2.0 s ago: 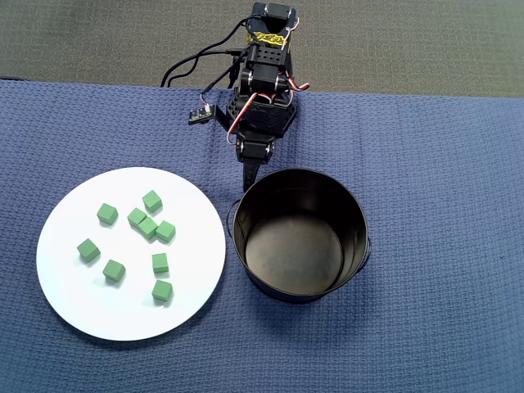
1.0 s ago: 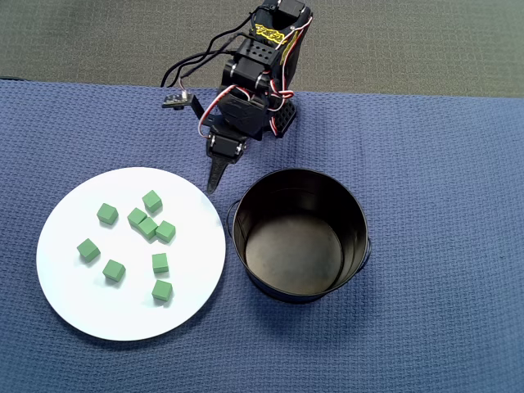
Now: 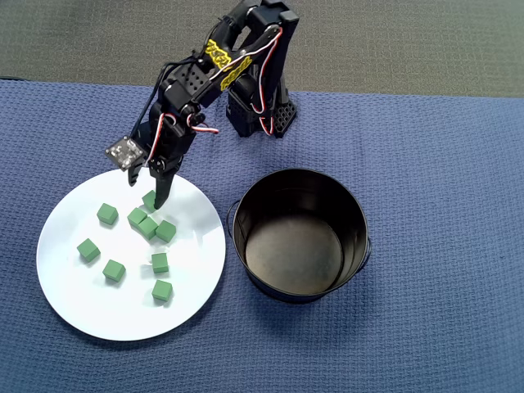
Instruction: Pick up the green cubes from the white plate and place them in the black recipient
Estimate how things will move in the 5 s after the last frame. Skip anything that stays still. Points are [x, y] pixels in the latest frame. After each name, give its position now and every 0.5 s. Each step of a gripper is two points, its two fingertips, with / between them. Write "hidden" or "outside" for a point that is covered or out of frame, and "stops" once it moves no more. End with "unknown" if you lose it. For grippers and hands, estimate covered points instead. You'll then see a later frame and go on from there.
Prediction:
green cube: [152, 201] [152, 201] [146, 199] [177, 185] [264, 192] [282, 259] [287, 286] stops
gripper: [130, 191]/[146, 204] [129, 199]/[142, 211] [138, 203]/[141, 205] [139, 190]/[140, 192] [262, 192]/[262, 194] [285, 205]/[293, 218] [153, 204]/[159, 217] [156, 214]/[151, 225] [169, 215]/[158, 223] [175, 223]/[166, 233] [173, 228]/[171, 230]

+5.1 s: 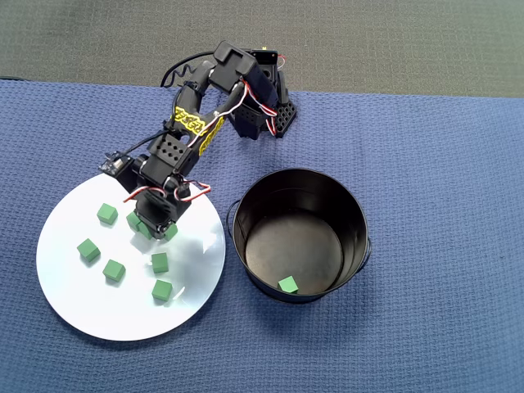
green cube: [168, 230] [209, 204] [300, 222] [330, 250] [329, 246] stops
green cube: [147, 228] [148, 228] [148, 228] [148, 228] [148, 228] [148, 228] [148, 228] [149, 228] [161, 231] [211, 244] [261, 257]
gripper: [173, 229]/[171, 231] [185, 184]/[183, 186] [311, 223]/[312, 227] [227, 205]/[225, 211] [153, 203]/[146, 208] [147, 214]/[132, 224] [156, 221]/[143, 232] [159, 222]/[146, 233] [162, 222]/[155, 229] [155, 215]/[153, 218] [227, 202]/[225, 204]

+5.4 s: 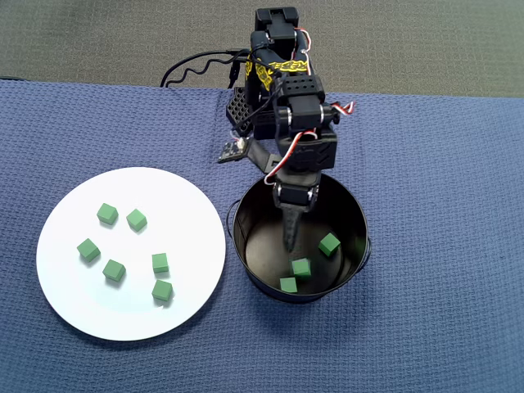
green cube: [300, 268] [314, 273] stops
green cube: [137, 219] [137, 219] [137, 219] [137, 219] [137, 219] [137, 221] [158, 188] [294, 213] [298, 228] [301, 243] [301, 243]
gripper: [297, 226]/[294, 242] [169, 206]/[167, 207] [141, 207]/[126, 221] [141, 213]/[125, 226] [142, 218]/[131, 230] [140, 219]/[138, 222] [156, 190]/[153, 192] [293, 210]/[292, 213] [201, 198]/[199, 203] [154, 206]/[147, 217] [145, 212]/[136, 225]

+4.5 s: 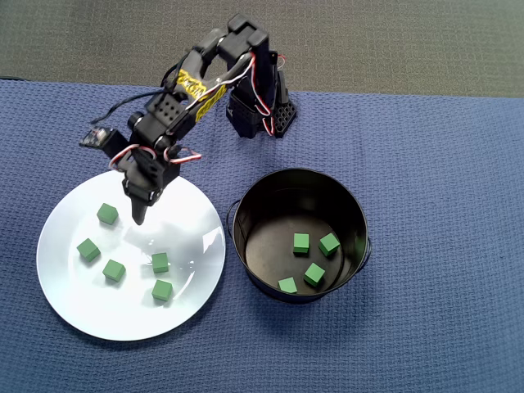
gripper: [154, 206]/[147, 217] [145, 212]/[136, 225] [131, 216]/[123, 229] [121, 217]/[115, 227] [119, 216]/[114, 224] [123, 214]/[116, 227] [123, 209]/[120, 224] [120, 202]/[119, 216] [110, 201]/[109, 215] [107, 206]/[105, 220] [108, 207]/[107, 214]

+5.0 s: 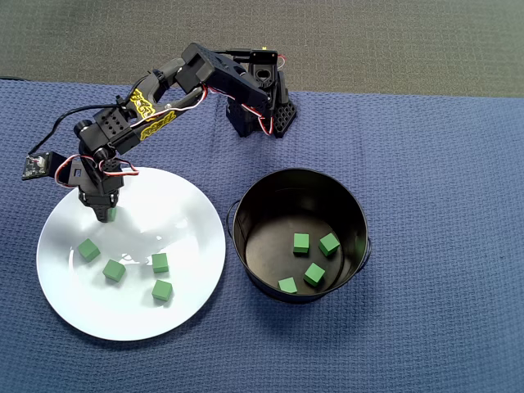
green cube: [107, 214] [104, 205] [191, 189] [303, 223] [305, 216] stops
gripper: [108, 207]/[107, 214] [104, 204]/[104, 206] [183, 186]/[182, 188] [300, 207]/[302, 216] [221, 200]/[222, 213] [157, 226]/[155, 240] [162, 237]/[160, 263] [159, 244]/[158, 266] [164, 250]/[164, 268] [164, 257]/[164, 274] [162, 260]/[162, 263]

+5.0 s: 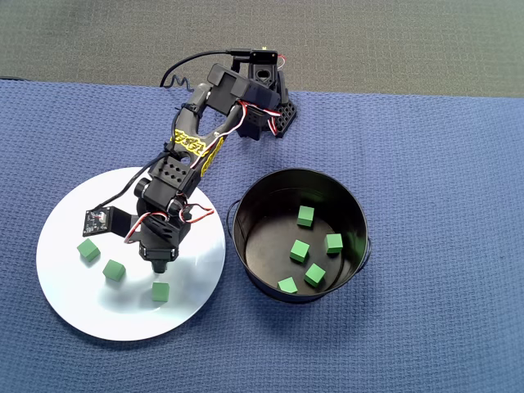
green cube: [333, 243] [333, 243] [333, 243] [332, 241] [330, 237] [328, 233] stops
green cube: [314, 274] [314, 274] [314, 274] [312, 277] [309, 281] [306, 285] stops
green cube: [160, 262] [151, 205] [262, 224] [308, 237] [310, 246] [312, 254] stops
gripper: [162, 260]/[162, 263] [153, 206]/[151, 208] [252, 211]/[252, 213] [291, 217]/[297, 235] [171, 234]/[162, 244] [166, 262]/[150, 279] [168, 272]/[155, 288] [143, 265]/[148, 279] [116, 272]/[136, 283] [135, 283]/[153, 292] [152, 292]/[172, 299]

